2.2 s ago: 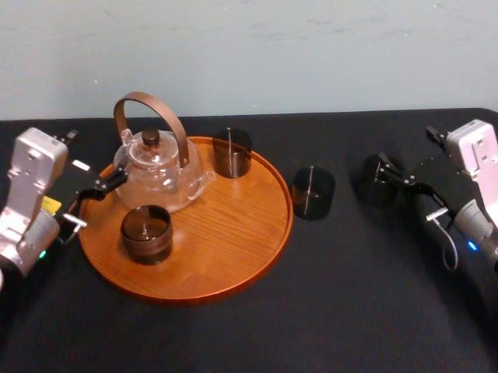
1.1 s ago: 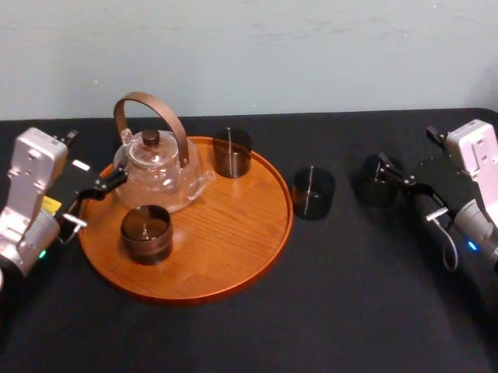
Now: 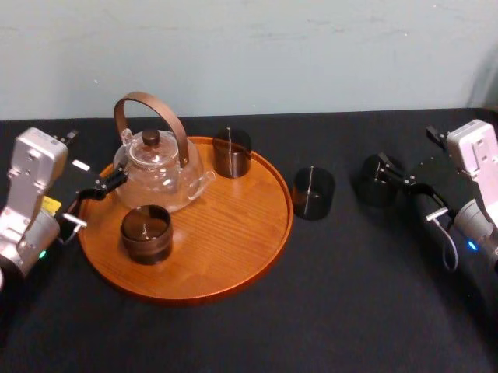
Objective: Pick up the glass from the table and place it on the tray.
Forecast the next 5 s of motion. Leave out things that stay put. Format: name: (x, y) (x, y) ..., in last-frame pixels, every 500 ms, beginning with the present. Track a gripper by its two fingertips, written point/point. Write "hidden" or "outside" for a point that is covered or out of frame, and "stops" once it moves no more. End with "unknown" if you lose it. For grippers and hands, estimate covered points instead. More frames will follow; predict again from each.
robot's right gripper: (383, 151)/(428, 128) (378, 153)/(422, 130) (352, 175)/(394, 151) (349, 186)/(390, 163) (340, 195)/(380, 172) (321, 200)/(359, 179) (308, 201)/(345, 181) (300, 197)/(337, 180) (296, 196)/(333, 179) (294, 194)/(331, 177) (295, 191)/(332, 174)

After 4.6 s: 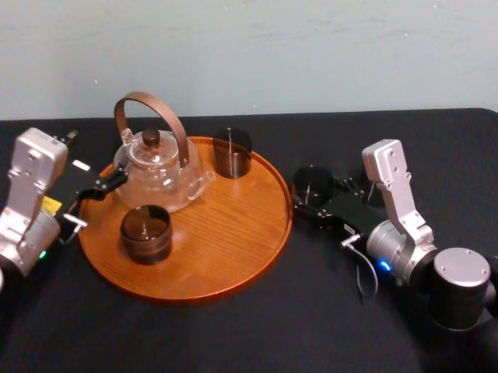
smoky glass cup: (313, 192) (313, 192) (313, 192) (313, 191) (308, 188) (287, 192) (259, 202) (235, 211) (214, 220) (203, 228) (196, 233)
robot's right gripper: (294, 193)/(331, 176) (294, 190)/(331, 174) (293, 187)/(330, 172) (294, 187)/(328, 172) (291, 183)/(325, 166) (267, 190)/(301, 170) (237, 203)/(270, 180) (213, 209)/(245, 185) (193, 220)/(224, 195) (181, 230)/(212, 204) (172, 239)/(202, 211)

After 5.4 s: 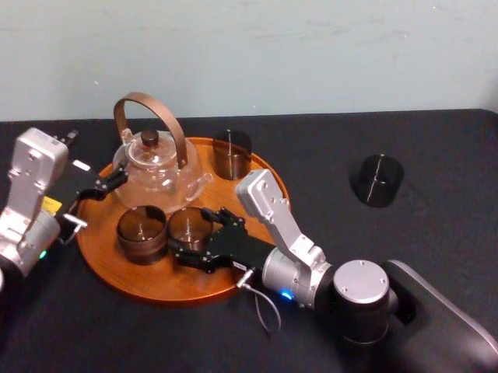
robot's right gripper: (171, 240)/(201, 212) (171, 246)/(204, 215) (172, 241)/(206, 210) (180, 228)/(215, 194) (217, 226)/(254, 194) (278, 226)/(316, 198) (315, 229)/(355, 205) (362, 217)/(404, 199) (382, 198)/(424, 184) (374, 191)/(414, 177) (372, 186)/(411, 173)

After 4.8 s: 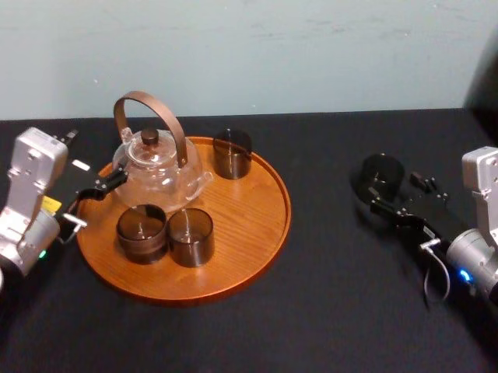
smoky glass cup: (381, 180) (381, 180) (382, 180) (381, 180) (381, 180) (379, 179) (379, 179) (377, 173) (338, 174) (299, 174) (267, 180)
robot's right gripper: (372, 187)/(412, 174) (372, 183)/(411, 170) (371, 176)/(410, 164) (364, 170)/(402, 158) (362, 172)/(400, 159) (364, 171)/(398, 160) (364, 171)/(398, 160) (360, 165)/(395, 152) (319, 158)/(353, 141) (276, 163)/(308, 143) (250, 176)/(280, 154)

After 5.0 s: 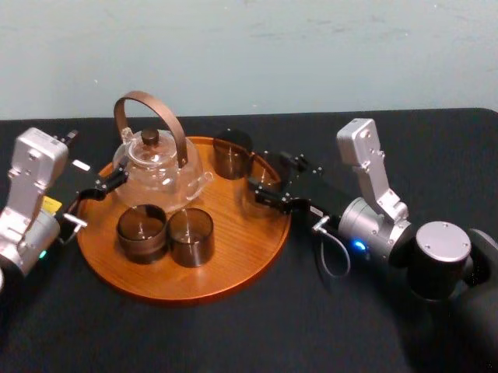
smoky glass cup: (267, 180) (255, 185) (249, 188) (246, 191) stops
robot's right gripper: (250, 176)/(280, 154) (237, 182)/(266, 159) (231, 183)/(260, 160) (229, 185)/(257, 162) (228, 186)/(260, 161) (230, 183)/(262, 157) (247, 168)/(283, 142) (306, 152)/(345, 133) (343, 144)/(384, 129) stops

